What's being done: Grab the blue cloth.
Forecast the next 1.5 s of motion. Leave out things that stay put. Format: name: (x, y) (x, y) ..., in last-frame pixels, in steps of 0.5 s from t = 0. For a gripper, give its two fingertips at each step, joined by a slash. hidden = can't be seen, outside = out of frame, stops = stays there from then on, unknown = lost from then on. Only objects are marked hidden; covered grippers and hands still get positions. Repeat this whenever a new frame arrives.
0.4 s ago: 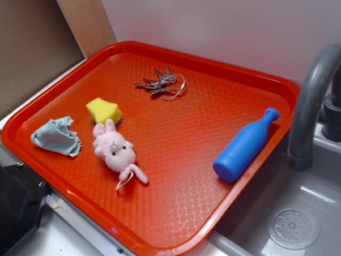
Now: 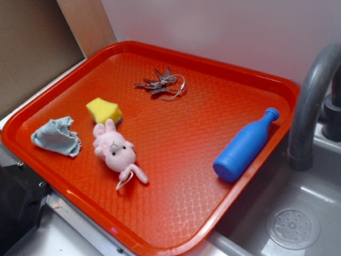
black robot gripper: outside (40, 102)/(24, 72) (35, 131)/(32, 96) (46, 153)/(51, 120)

